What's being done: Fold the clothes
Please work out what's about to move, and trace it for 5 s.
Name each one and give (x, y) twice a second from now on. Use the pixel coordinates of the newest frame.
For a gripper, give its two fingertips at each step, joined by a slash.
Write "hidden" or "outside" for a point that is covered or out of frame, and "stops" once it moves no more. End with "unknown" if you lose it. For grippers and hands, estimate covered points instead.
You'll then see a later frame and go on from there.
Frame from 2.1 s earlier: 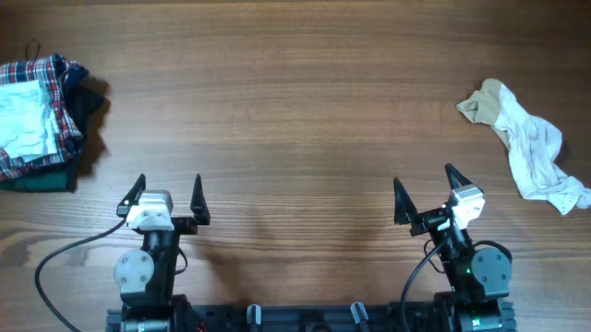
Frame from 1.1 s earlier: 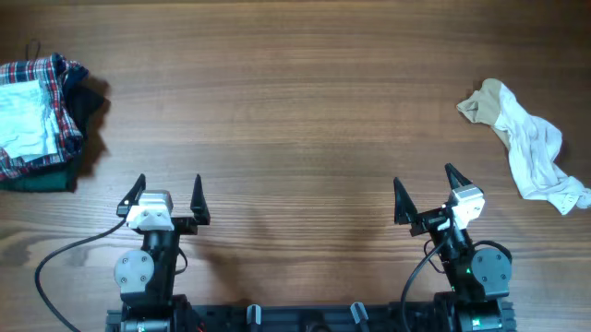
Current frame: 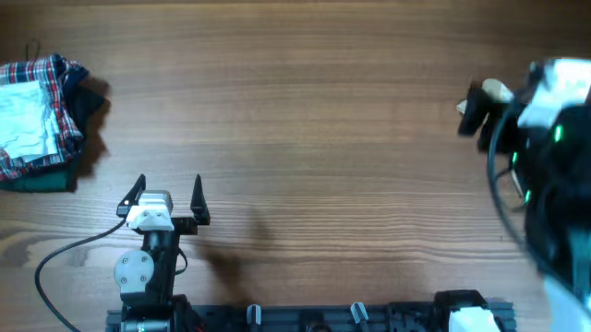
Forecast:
white shirt with tan sleeves: (526, 147) (526, 147) (526, 147) (526, 146) (511, 138) (441, 121) (366, 119) (337, 118) stops
robot's left gripper: (145, 176)/(195, 176) (145, 176)/(195, 176) (145, 176)/(195, 176) (145, 176)/(195, 176) (145, 176)/(195, 176) (145, 176)/(195, 176) (145, 176)/(195, 176) (152, 165)/(205, 173) (188, 104)/(227, 107) (253, 133)/(285, 146) (266, 125)/(294, 138)
robot's right gripper: (476, 84)/(543, 91) (492, 85)/(536, 101) (476, 97)/(502, 107) (478, 103)/(488, 105) (500, 74)/(500, 74) (401, 60)/(401, 60) (314, 53)/(315, 53) (302, 58)/(302, 58) stops

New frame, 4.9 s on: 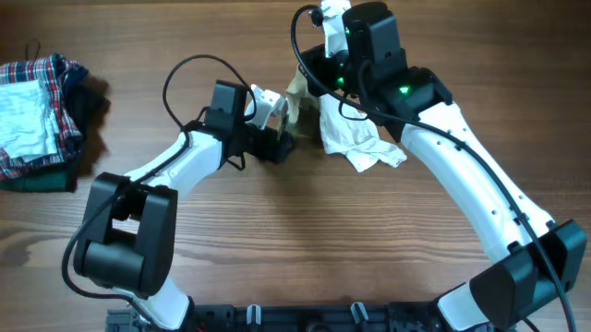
white shirt with tan sleeves: (339, 118) (337, 118) (317, 103) (298, 88) (308, 102) (327, 124) (340, 138) (330, 115) (322, 102) (318, 122) (314, 139)
robot's left gripper: (265, 131)/(295, 145) (277, 127)/(284, 130) (262, 70)/(262, 70) (240, 38)/(240, 38) (248, 49)/(248, 49) (284, 86)/(284, 86) (276, 67)/(276, 67) outside (273, 94)/(273, 94) (256, 147)/(257, 148) (257, 171)/(257, 171)
robot's right gripper: (304, 56)/(305, 56) (304, 56)/(305, 56) (307, 48)/(308, 48) (339, 42)/(340, 42) (381, 44)/(381, 44) (411, 76)/(411, 76) (390, 53)/(390, 53) outside (372, 91)/(372, 91) (369, 136)/(369, 136) (366, 173)/(366, 173)

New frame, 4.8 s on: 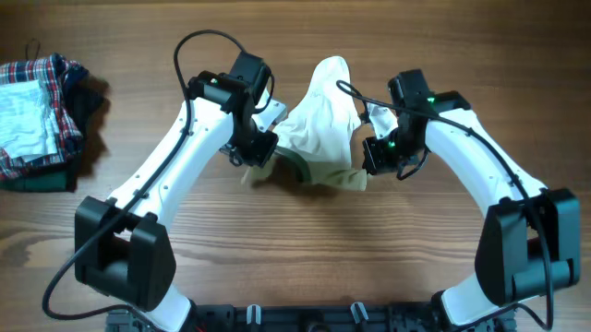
white shirt with tan sleeves: (317, 133) (309, 148) (307, 152) (307, 152) (310, 151) (317, 149) stops
robot's left gripper: (258, 159)/(258, 159) (252, 186)/(255, 188) (258, 171)/(274, 179) (270, 162)/(271, 162) (270, 169)/(272, 169) (274, 134)/(274, 134) (277, 109)/(277, 109) (223, 127)/(245, 113) (239, 152)/(252, 132) (241, 155)/(252, 133) (248, 155)/(258, 134)
robot's right gripper: (366, 169)/(366, 168) (365, 175)/(368, 174) (353, 141)/(354, 141) (335, 128)/(335, 127) (349, 122)/(349, 122) (374, 133)/(375, 133) (381, 151)/(381, 151) stops

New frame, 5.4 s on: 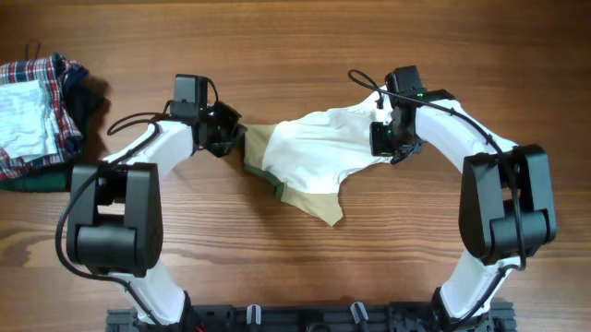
white shirt with tan sleeves: (320, 149) (319, 145) (316, 145) (311, 142) (322, 138) (328, 136) stops
robot's left gripper: (245, 130)/(245, 130) (244, 113)/(244, 113) (242, 112)/(242, 112) (238, 102)/(238, 102) (250, 94)/(250, 94) (235, 51)/(264, 58) (267, 132)/(289, 130) (270, 158)/(270, 158) (236, 187)/(245, 186) (223, 186)/(236, 186) (225, 187)/(239, 187)
robot's right gripper: (380, 150)/(381, 150) (380, 147)/(380, 147) (375, 100)/(376, 99) (378, 103)/(378, 103) (406, 118)/(407, 118) (409, 121)/(409, 121) (397, 117)/(411, 118) (401, 105)/(407, 105) (402, 110)/(407, 110) (394, 117)/(402, 117) (389, 111)/(393, 111)

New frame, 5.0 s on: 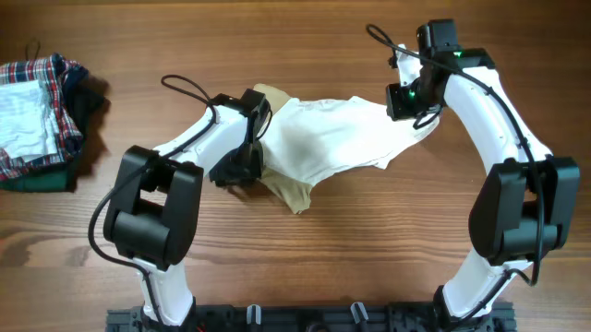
robot's left gripper: (225, 187)/(239, 187) (261, 196)/(261, 196) (278, 120)/(278, 120) (275, 119)/(275, 119) (278, 111)/(278, 111) (277, 97)/(277, 97) (278, 79)/(288, 81) (271, 140)/(283, 139) (272, 163)/(282, 162) (258, 175)/(269, 174) (249, 173)/(264, 171)
robot's right gripper: (389, 111)/(393, 111) (379, 104)/(379, 104) (377, 102)/(378, 102) (365, 114)/(365, 114) (368, 136)/(369, 136) (370, 168)/(370, 168) (363, 168)/(365, 168) (356, 136)/(364, 136) (360, 133)/(360, 132) (363, 115)/(364, 115) (351, 110)/(374, 103)

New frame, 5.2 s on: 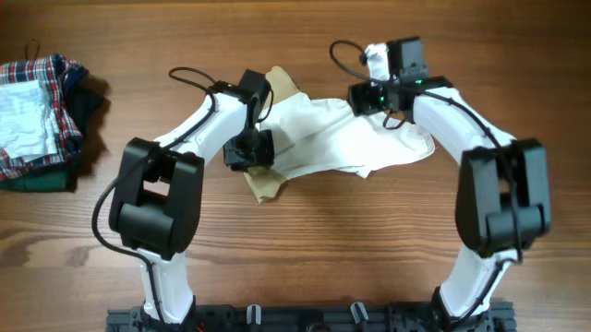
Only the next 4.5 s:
white shirt with tan sleeves: (323, 135) (321, 135) (321, 135) (317, 135) (305, 134) (300, 134) (297, 134) stops
robot's left gripper: (249, 170)/(267, 167) (217, 128)/(259, 119) (183, 127)/(224, 113) stops
robot's right gripper: (349, 96)/(379, 87) (412, 119)/(446, 125) (404, 136)/(435, 143) (391, 145)/(394, 146) (366, 128)/(367, 128) (323, 121)/(326, 121) (309, 122)/(331, 114) (347, 116)/(347, 116) (342, 98)/(347, 97) (364, 136)/(380, 136)

